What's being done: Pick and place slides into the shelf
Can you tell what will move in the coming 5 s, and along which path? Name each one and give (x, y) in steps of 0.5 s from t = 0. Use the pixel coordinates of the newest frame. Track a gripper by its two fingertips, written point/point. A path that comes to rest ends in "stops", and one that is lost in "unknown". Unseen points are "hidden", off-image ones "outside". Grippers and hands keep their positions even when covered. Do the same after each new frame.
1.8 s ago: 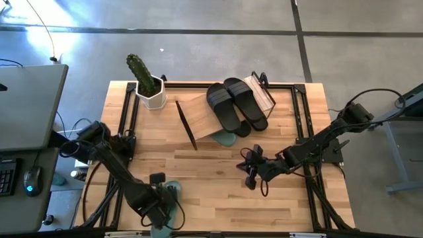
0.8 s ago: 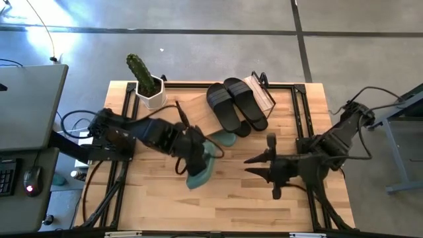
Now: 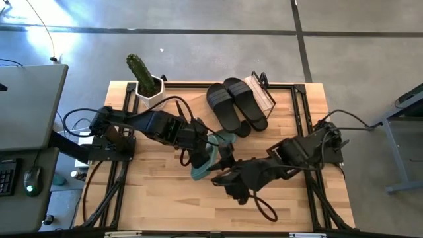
teal slide: (205, 157) (204, 157) (205, 159) (206, 161) (208, 163) (208, 164) (208, 165) (211, 165) (218, 165) (236, 164) (258, 186)
robot's left gripper: (200, 143)/(200, 143) (200, 144)/(200, 144) (202, 146)/(202, 146) (202, 147)/(202, 147) (203, 147)/(203, 147) (203, 147)/(203, 147) (202, 147)/(205, 153) (202, 147)/(206, 156) (201, 146)/(205, 154) (195, 140)/(198, 149) (194, 140)/(196, 149)
robot's right gripper: (211, 179)/(208, 170) (209, 176)/(205, 168) (207, 179)/(202, 171) (206, 181)/(202, 172) (205, 181)/(201, 173) (205, 179)/(203, 176) (205, 180)/(204, 178) (207, 181)/(206, 179) (213, 180)/(212, 178) (228, 177)/(228, 175) (262, 195)/(262, 192)

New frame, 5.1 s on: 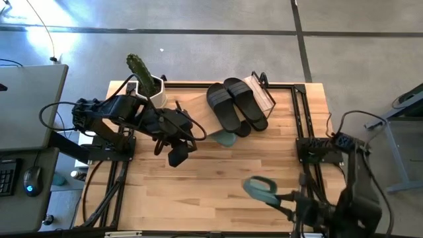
teal slide: (262, 191) (247, 198) (227, 186) (217, 174) (216, 168) (212, 167) stops
robot's left gripper: (194, 140)/(196, 150) (195, 142)/(196, 152) (194, 143)/(196, 153) (193, 143)/(194, 153) (193, 142)/(194, 152) (193, 140)/(195, 150) (193, 140)/(195, 150) (193, 140)/(195, 150) (193, 141)/(194, 151) (187, 151)/(184, 161) (180, 155)/(176, 165)
robot's right gripper: (266, 199)/(266, 196) (253, 197)/(254, 195) (224, 194)/(223, 192) (214, 189)/(213, 187) (214, 188)/(214, 187) (212, 197)/(212, 196) (219, 196)/(217, 189) (223, 192)/(223, 184) (240, 198)/(240, 197) (222, 206)/(222, 206) (216, 198)/(216, 198)

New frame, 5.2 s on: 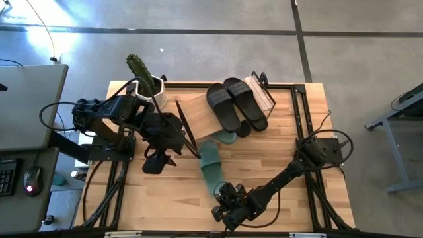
teal slide: (211, 168) (212, 164) (213, 160) (212, 154) (209, 150) (204, 146) (200, 139) (196, 132) (193, 126) stops
robot's right gripper: (217, 199)/(217, 199) (221, 190)/(221, 190) (227, 182)/(227, 182) (229, 174)/(229, 174) (225, 169)/(225, 169) (217, 166)/(217, 166) (213, 160)/(213, 160) (208, 153)/(208, 153) (204, 148)/(204, 148) (205, 147)/(205, 147) (206, 154)/(206, 154)

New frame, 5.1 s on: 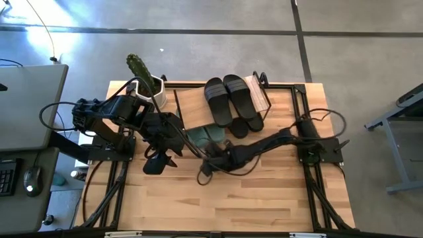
robot's left gripper: (181, 157)/(177, 167) (184, 157)/(179, 167) (187, 155)/(184, 165) (192, 152)/(189, 162) stops
robot's right gripper: (209, 155)/(209, 155) (233, 147)/(233, 147) (249, 149)/(249, 149) (245, 143)/(245, 143) (243, 138)/(243, 138) (239, 136)/(239, 136) (248, 139)/(248, 139) (251, 138)/(251, 138) (246, 136)/(246, 136) (242, 136)/(242, 136) (241, 139)/(241, 139)

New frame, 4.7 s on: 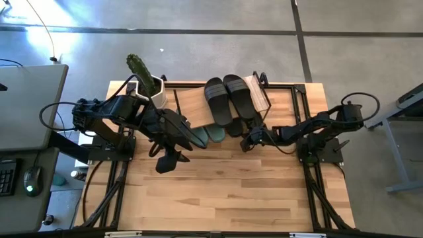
robot's left gripper: (192, 151)/(190, 161) (192, 151)/(190, 161) (192, 151)/(190, 161) (192, 151)/(190, 161) (192, 149)/(190, 160) (192, 149)/(190, 160) (192, 149)/(190, 160) (192, 149)/(190, 160) (192, 149)/(190, 160) (175, 141)/(178, 150) (160, 133)/(166, 138)
robot's right gripper: (242, 136)/(242, 136) (247, 138)/(247, 138) (256, 137)/(256, 137) (263, 132)/(263, 132) (264, 130)/(264, 130) (263, 128)/(263, 128) (263, 131)/(263, 131) (259, 131)/(259, 131) (258, 134)/(258, 134) (255, 138)/(255, 138) (252, 137)/(252, 137)

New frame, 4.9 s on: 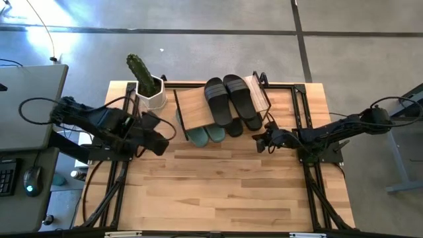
robot's left gripper: (157, 134)/(164, 140) (165, 131)/(172, 133) (173, 129)/(175, 129) (171, 122)/(172, 122) (173, 124)/(173, 124) (177, 122)/(177, 122) (177, 120)/(177, 120) (176, 118)/(176, 118) (177, 121)/(177, 121) (179, 123)/(179, 123) (183, 121)/(183, 121)

